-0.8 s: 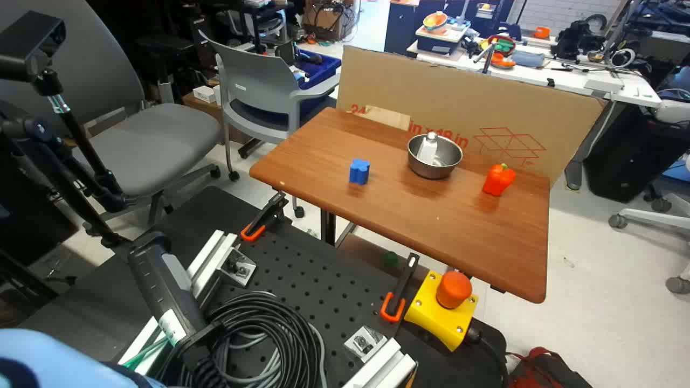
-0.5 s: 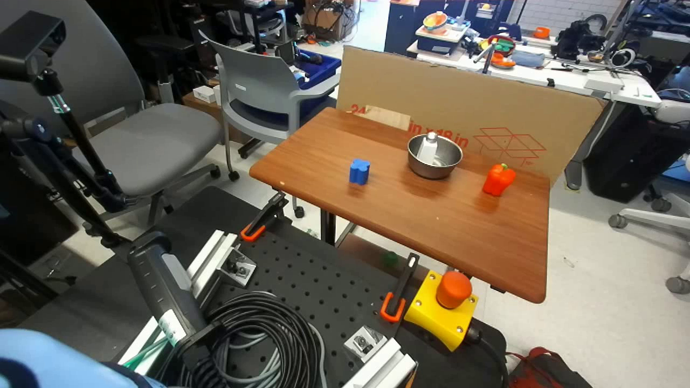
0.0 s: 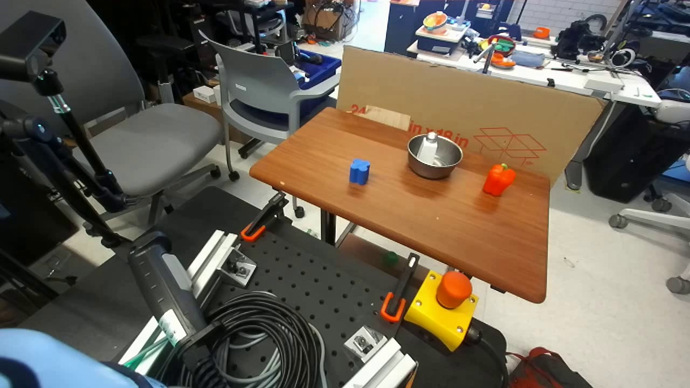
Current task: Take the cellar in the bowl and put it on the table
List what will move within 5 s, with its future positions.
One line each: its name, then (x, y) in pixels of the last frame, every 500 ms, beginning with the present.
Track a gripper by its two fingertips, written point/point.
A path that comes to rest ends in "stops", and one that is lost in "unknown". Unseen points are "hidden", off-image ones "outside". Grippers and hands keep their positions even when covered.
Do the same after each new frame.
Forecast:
white salt shaker: (428, 151) (428, 151) (428, 151) (428, 151) (428, 151) (428, 151) (428, 149) (427, 147) (427, 123) (406, 82) (372, 89)
gripper: outside outside (543, 37)/(464, 28) (494, 93)/(439, 84) (475, 114)/(428, 106) (464, 138)/(421, 129) (458, 143)/(418, 135) (445, 145)/(425, 141) (436, 118)/(423, 115) (423, 60)/(410, 58) (376, 75)/(364, 73)

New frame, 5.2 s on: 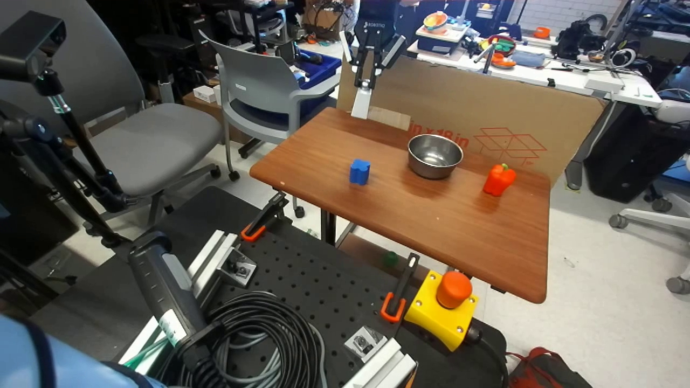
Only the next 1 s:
white salt shaker: (362, 101) (361, 118) (365, 125)
gripper: (371, 88)/(359, 86) (370, 107)/(359, 105) (372, 117)/(362, 115)

